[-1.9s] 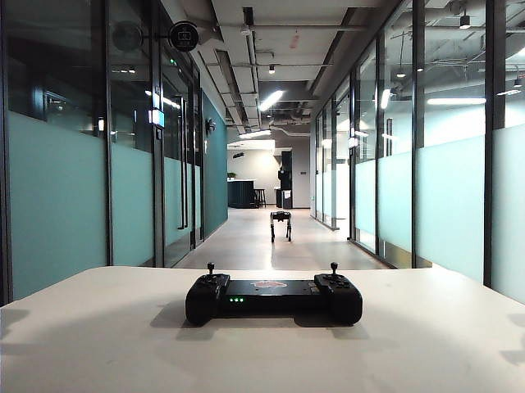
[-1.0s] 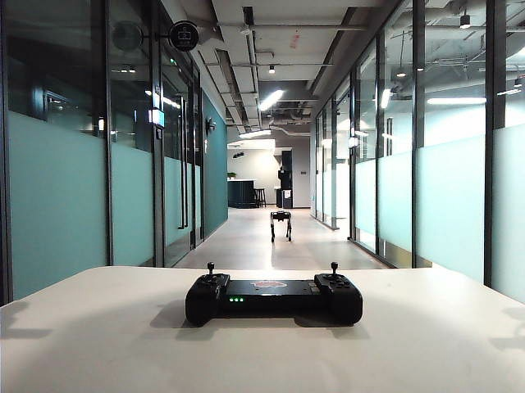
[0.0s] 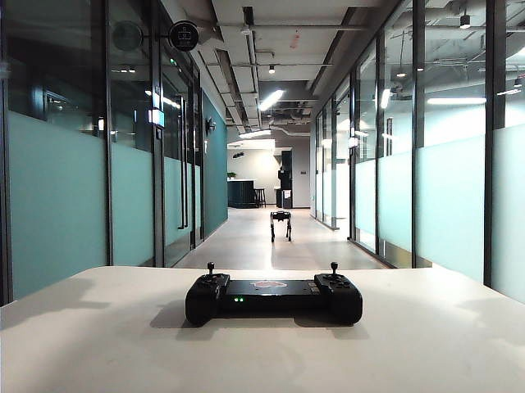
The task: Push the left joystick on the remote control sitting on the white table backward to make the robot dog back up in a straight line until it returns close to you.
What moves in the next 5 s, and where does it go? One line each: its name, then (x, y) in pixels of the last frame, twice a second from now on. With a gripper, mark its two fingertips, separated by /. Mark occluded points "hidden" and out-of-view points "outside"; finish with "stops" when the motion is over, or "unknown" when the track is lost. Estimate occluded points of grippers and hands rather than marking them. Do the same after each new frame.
robot's left gripper: outside (80, 87)/(80, 87) (109, 98)/(109, 98) (110, 99)/(110, 99) (110, 99)/(110, 99) (110, 98)/(110, 98) (110, 99)/(110, 99) (135, 119)/(135, 119) (160, 166)/(160, 166) stops
robot's right gripper: outside (509, 97)/(511, 97) (479, 129)/(480, 129) (410, 163)/(412, 163) (384, 204)/(386, 204) (363, 244)/(368, 244) (335, 263)/(373, 264) (330, 279)/(373, 279) (323, 280)/(364, 281) (320, 302)/(360, 302) (317, 304)/(357, 303)

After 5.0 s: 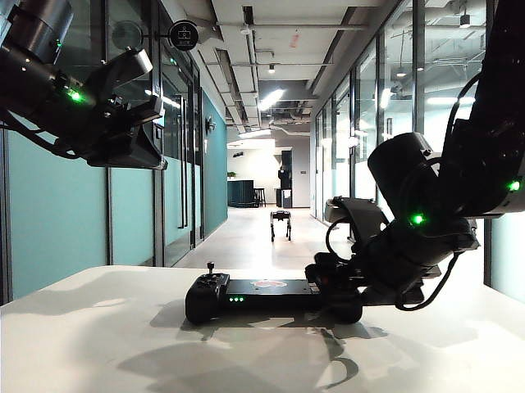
robot's right gripper: (317, 304)/(356, 303) (318, 306)/(354, 306) (324, 313)/(355, 311) (317, 302)/(354, 301) (316, 301)/(353, 300) (310, 301)/(357, 298) (317, 302)/(364, 298) (314, 287)/(360, 282) (315, 294)/(359, 286) (320, 292)/(363, 286) (312, 300)/(354, 293)

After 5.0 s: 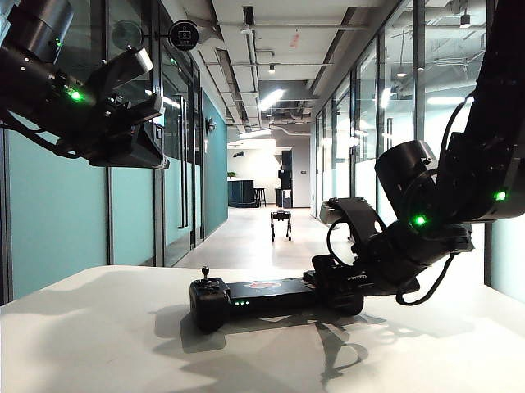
robot's right gripper: (312, 300)/(354, 293) (322, 300)/(347, 295) (320, 302)/(347, 297) (324, 297)/(351, 294) (304, 300)/(352, 293) (315, 301)/(365, 294) (319, 290)/(366, 284) (310, 283)/(355, 278) (310, 288)/(353, 282) (314, 310)/(358, 303) (316, 302)/(356, 295)

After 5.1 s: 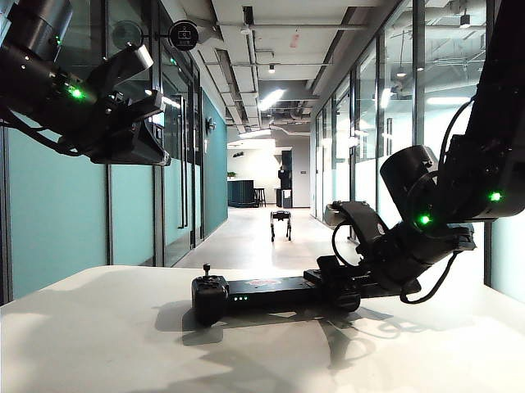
robot's right gripper: (315, 302)/(356, 296) (321, 301)/(349, 297) (323, 300)/(356, 297) (316, 300)/(362, 295) (321, 291)/(364, 288) (316, 284)/(356, 283) (318, 296)/(359, 295) (321, 297)/(350, 295) (326, 299)/(348, 296) (328, 299)/(348, 296) (331, 288)/(350, 285)

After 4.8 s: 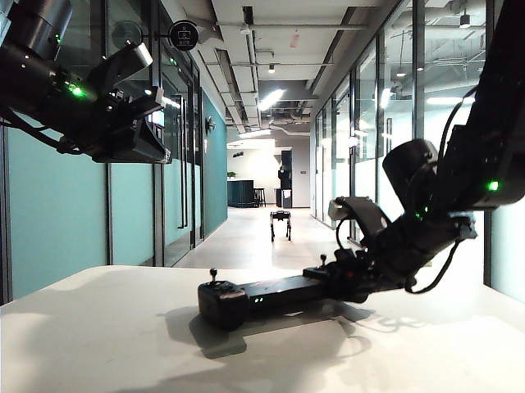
black remote control: (281, 293) (285, 291) (285, 288) (287, 286) (295, 284) stops
robot's left gripper: (169, 159)/(169, 159) (169, 159)/(169, 159) (169, 155)/(169, 155) (183, 171)/(183, 171) (206, 216)/(206, 216) (227, 245)/(227, 245) (236, 248)/(236, 248) (242, 256)/(242, 256) (241, 257)/(241, 257) (245, 258)/(245, 258) (245, 262)/(245, 262)
robot's right gripper: (331, 293)/(350, 290) (333, 289)/(354, 287) (326, 292)/(348, 291) (337, 288)/(360, 286) (342, 288)/(366, 287) (343, 289)/(367, 288) stops

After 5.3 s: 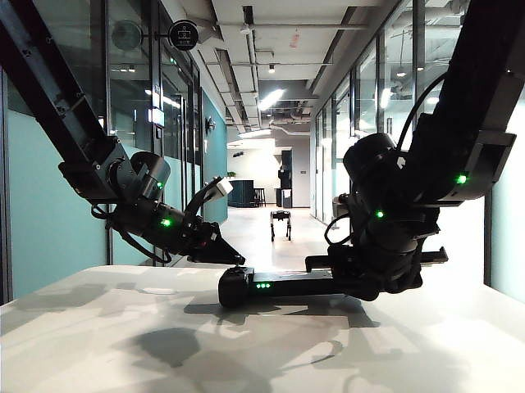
robot's left gripper: (245, 260)/(245, 260) (243, 262)/(243, 262) (246, 251)/(246, 251) (247, 247)/(247, 247) (250, 250)/(250, 250) (252, 252)/(252, 252) (252, 254)/(252, 254) (252, 258)/(252, 258) stops

